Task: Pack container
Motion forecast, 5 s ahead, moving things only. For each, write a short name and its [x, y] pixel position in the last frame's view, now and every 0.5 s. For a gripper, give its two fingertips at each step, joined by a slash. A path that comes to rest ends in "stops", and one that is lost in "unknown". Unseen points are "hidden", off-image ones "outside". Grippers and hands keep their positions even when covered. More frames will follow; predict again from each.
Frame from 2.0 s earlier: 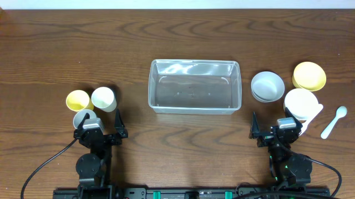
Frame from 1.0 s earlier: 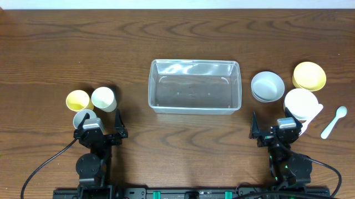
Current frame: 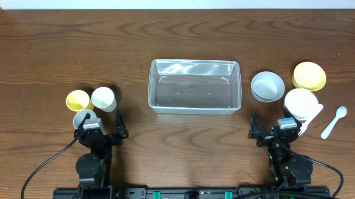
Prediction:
clear plastic container: [195, 87] [195, 87] [195, 87] [195, 87] [187, 87] [181, 88] stops
robot's left gripper: [91, 114]/[119, 111] [86, 103]/[115, 99] [92, 96]/[122, 91] [96, 98]/[125, 93] [97, 98]/[125, 93] [97, 98]/[125, 93] [93, 88]/[121, 81] [101, 97]/[126, 91] [109, 99]/[120, 96] [114, 98]/[115, 98] [114, 88]/[115, 88]
robot's right gripper: [253, 113]/[283, 110] [258, 101]/[289, 98] [250, 74]/[275, 72] [251, 80]/[251, 80] [231, 76]/[233, 76] [226, 78]/[232, 77] [242, 81]/[251, 82] [243, 84]/[252, 85] stops

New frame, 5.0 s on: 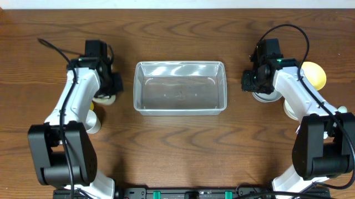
white cup: [103, 93] hidden [149, 77] stops
yellow cup: [80, 101] [80, 101] [80, 101] [80, 101] [80, 101] [80, 101] [80, 101] [80, 101] [80, 101] [79, 100] [94, 77]
robot's left gripper: [114, 88]/[115, 88] [155, 73]/[156, 73] [160, 81]/[160, 82] [157, 79]/[160, 80] [150, 81]/[164, 87] [95, 63]/[124, 62] [70, 98]/[93, 85] [81, 102]/[98, 93] [87, 100]/[92, 97] [89, 98]/[90, 98] [100, 71]/[100, 71]

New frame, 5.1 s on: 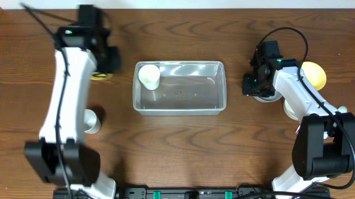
yellow cup: [100, 70] [140, 85] [144, 92] [146, 93] stops
robot's left gripper: [112, 69]/[112, 69] [151, 86]/[151, 86] [155, 92]/[155, 92] [157, 93]/[157, 93] [154, 95]/[159, 96] [142, 84]/[155, 86] [80, 94]/[102, 86] [81, 115]/[101, 104] [89, 123]/[108, 113] [96, 122]/[103, 118] [99, 120]/[100, 120]

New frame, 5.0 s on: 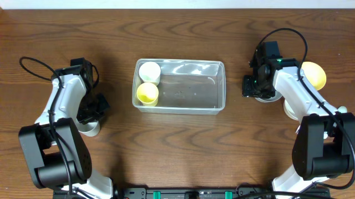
grey cup: [87, 124] hidden hidden hidden [162, 72] [162, 73] [157, 70] [154, 68] hidden [171, 71] [173, 73]
robot's left gripper: [99, 120]/[100, 120] [101, 102]/[102, 102] [155, 73]/[156, 73] [168, 55]/[168, 55] [172, 72]/[173, 72] [171, 74]/[172, 74] [167, 72]/[167, 72] [161, 65]/[162, 65] [177, 67]/[178, 67] [181, 73]/[181, 73] [182, 77]/[183, 77]

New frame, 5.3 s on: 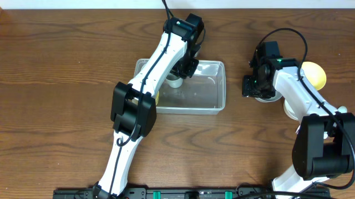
grey bowl: [268, 87] [268, 87] [268, 87] [268, 87] [268, 87] [268, 87] [268, 87] [271, 87] [266, 75] hidden hidden
robot's left gripper: [180, 76]/[184, 78] [178, 76]/[184, 78] [153, 47]/[171, 54] [72, 52]/[92, 47] [92, 98]/[107, 91] [96, 98]/[115, 93] [90, 105]/[116, 98] stops
robot's right gripper: [243, 92]/[255, 93] [242, 92]/[256, 93] [238, 90]/[261, 93] [251, 72]/[280, 74] [250, 78]/[278, 78] [246, 85]/[273, 83] [246, 89]/[264, 87] [254, 87]/[255, 87] [254, 84]/[254, 84] [217, 60]/[217, 60] [196, 81]/[196, 81]

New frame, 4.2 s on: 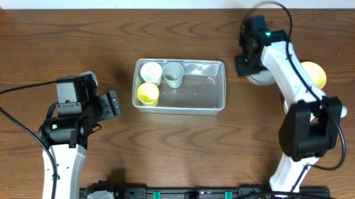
grey bowl: [263, 70] hidden hidden hidden [205, 89] [205, 90] [207, 90] [207, 92] [206, 91] [207, 88] [208, 85]
robot's right gripper: [245, 69]/[245, 69] [202, 71]/[202, 71] [196, 86]/[196, 86] [199, 87]/[201, 86] [196, 90]/[209, 80] [199, 90]/[200, 89] [190, 101]/[191, 100] [191, 106]/[191, 106] [196, 103]/[196, 103] [199, 99]/[200, 98] [199, 96]/[201, 95]

